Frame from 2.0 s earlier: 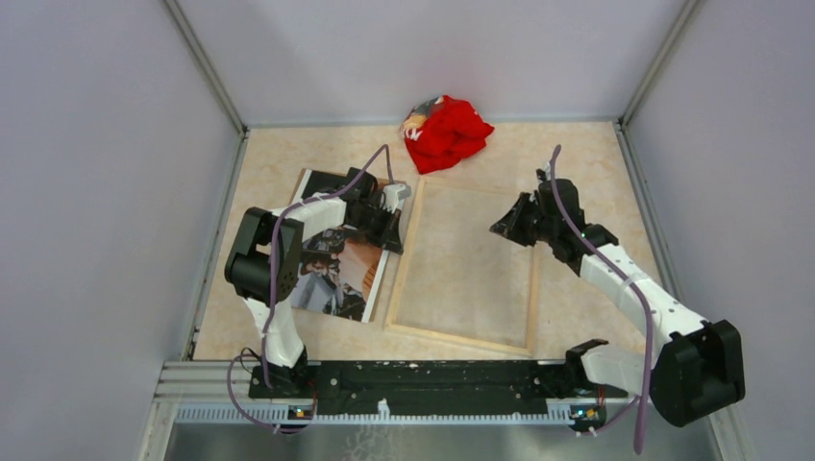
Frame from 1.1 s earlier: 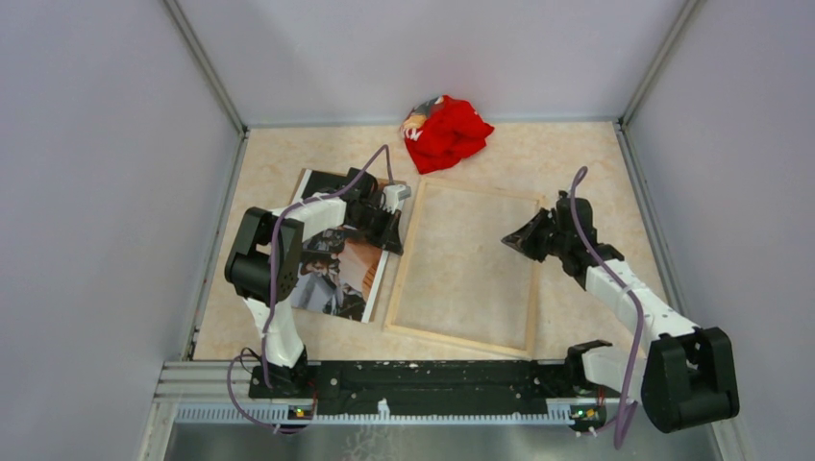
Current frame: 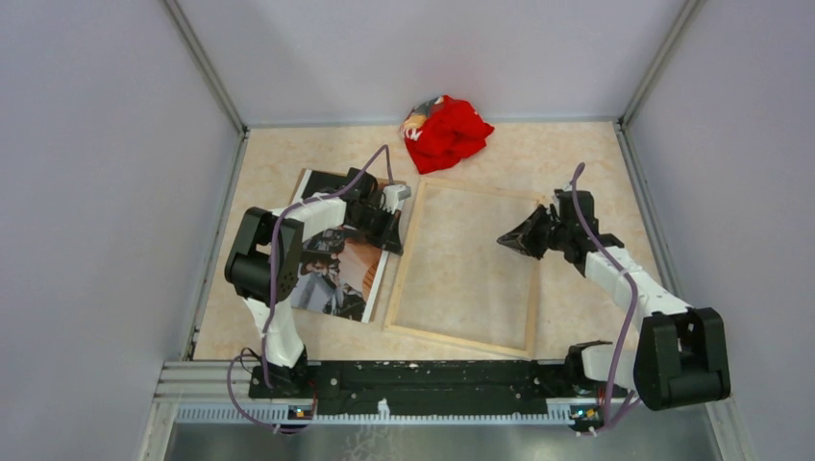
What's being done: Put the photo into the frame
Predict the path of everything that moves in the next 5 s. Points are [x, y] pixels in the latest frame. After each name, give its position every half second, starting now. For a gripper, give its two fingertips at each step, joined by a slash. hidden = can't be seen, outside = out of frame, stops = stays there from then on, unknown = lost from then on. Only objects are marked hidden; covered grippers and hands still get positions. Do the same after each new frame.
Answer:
clear plastic sheet: [467, 264] [467, 262] [467, 260] [467, 260] [465, 256] [464, 253] [460, 248] [458, 245] stops
robot's right gripper: [498, 240]/[498, 240] [494, 237]/[494, 237] [495, 231]/[495, 231] [498, 230]/[498, 230] [489, 222]/[489, 222] [481, 220]/[481, 220] [471, 211]/[471, 211] [470, 200]/[470, 200] stops

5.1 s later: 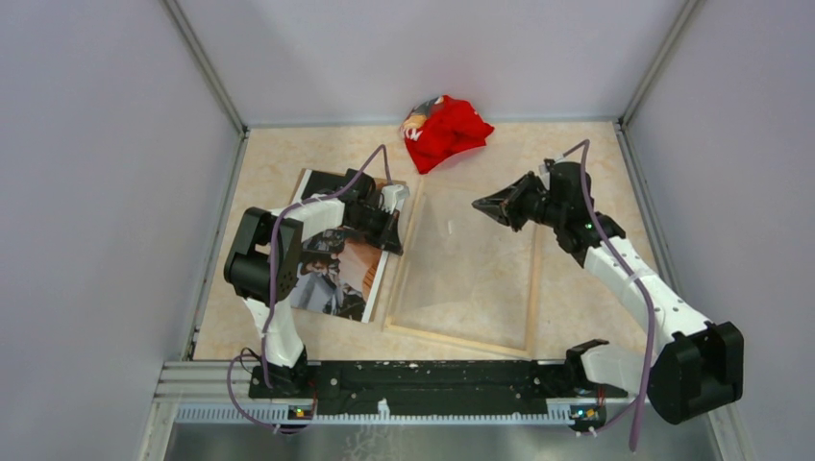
clear plastic sheet: [458, 241] [460, 253] [465, 261] [465, 265] [465, 266] [465, 267] [466, 263] [466, 262] [465, 259] [464, 257] [461, 249]
robot's right gripper: [474, 203]/[474, 203] [479, 220]/[479, 220] [495, 234]/[495, 234] [501, 249]/[501, 249] [503, 252]/[503, 252] [504, 253]/[504, 253] [497, 238]/[497, 238] [494, 234]/[494, 234] [487, 227]/[487, 227] [482, 223]/[482, 223] [479, 215]/[479, 215]

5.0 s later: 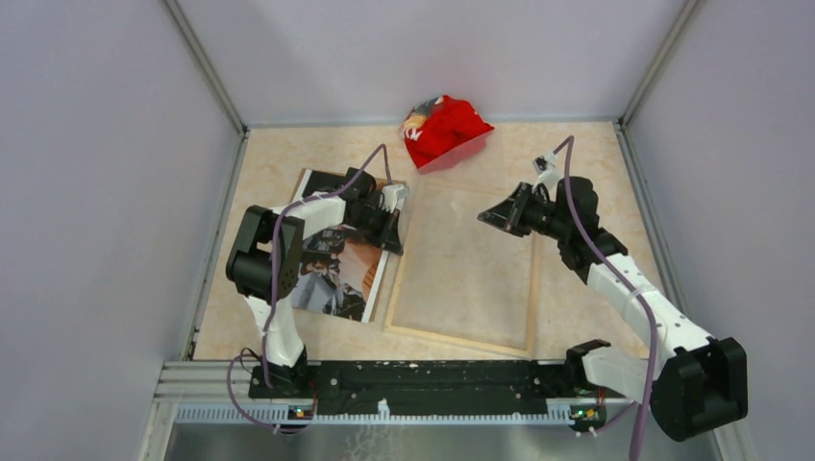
clear plastic sheet: [461, 248] [461, 250] [462, 254] [463, 259] [464, 261] stops
robot's right gripper: [479, 215]/[479, 215] [480, 219]/[480, 219] [483, 225]/[483, 225] [489, 229]/[489, 229] [492, 234]/[492, 234] [494, 235]/[494, 235] [500, 235]/[500, 235] [503, 239]/[503, 239] stops

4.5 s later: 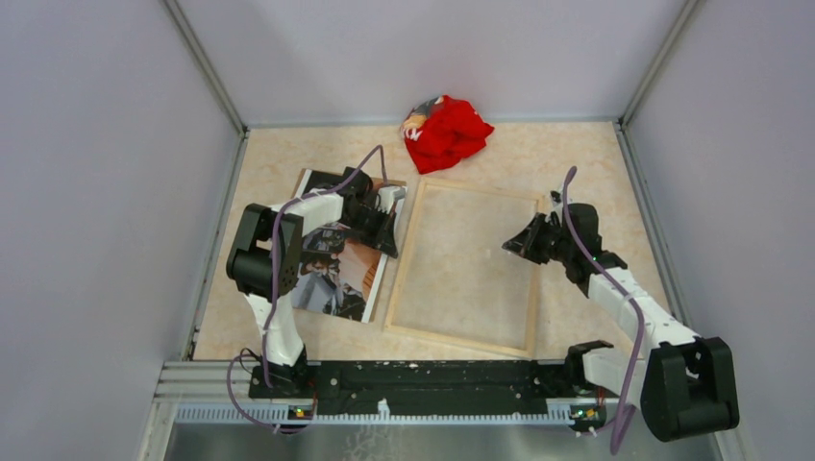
robot's right gripper: [505, 244]/[505, 244] [505, 241]/[505, 241] [502, 236]/[502, 236] [500, 233]/[500, 233] [499, 230]/[499, 230] [498, 234]/[498, 234] [492, 232]/[492, 232] [492, 231]/[492, 231] [495, 242]/[495, 242] [496, 230]/[496, 230] [496, 232]/[496, 232]

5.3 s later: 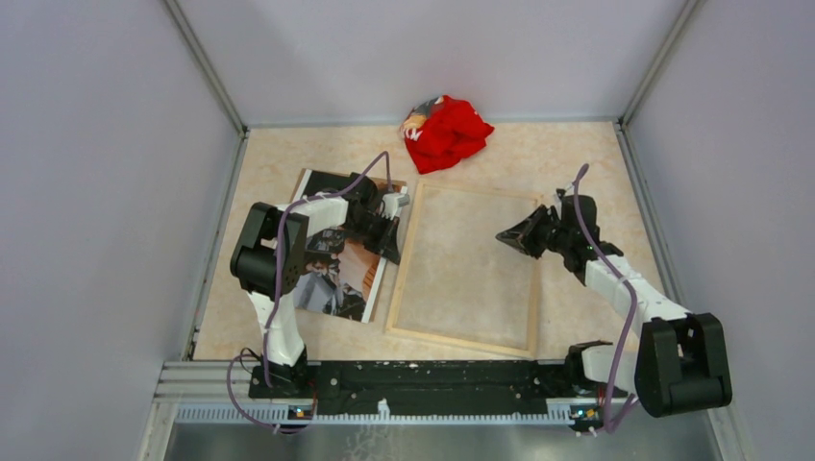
robot's right gripper: [497, 236]/[497, 236] [494, 241]/[494, 241] [498, 248]/[498, 248] [501, 252]/[501, 252] [498, 252]/[507, 259] [498, 267]/[514, 282] [496, 271]/[505, 284] [504, 268]/[505, 268] [500, 247]/[500, 247] [500, 254]/[500, 254] [494, 241]/[494, 241]

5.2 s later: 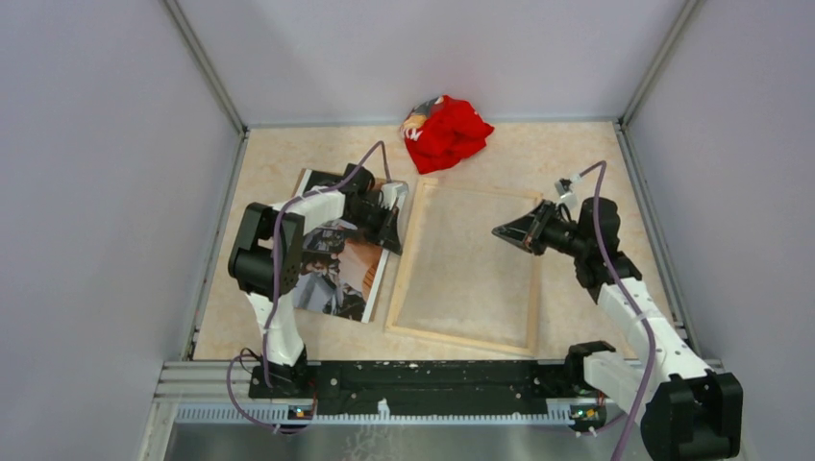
clear plastic sheet: [467, 259] [466, 248] [464, 251] [463, 250] [462, 248] stops
robot's right gripper: [494, 229]/[494, 229] [490, 219]/[490, 219] [482, 228]/[482, 228] [481, 227]/[481, 227] [480, 222]/[480, 222] [479, 221]/[479, 221] [482, 219]/[482, 219] [482, 213]/[482, 213] [477, 215]/[477, 215] [478, 207]/[478, 207] [467, 213]/[467, 213]

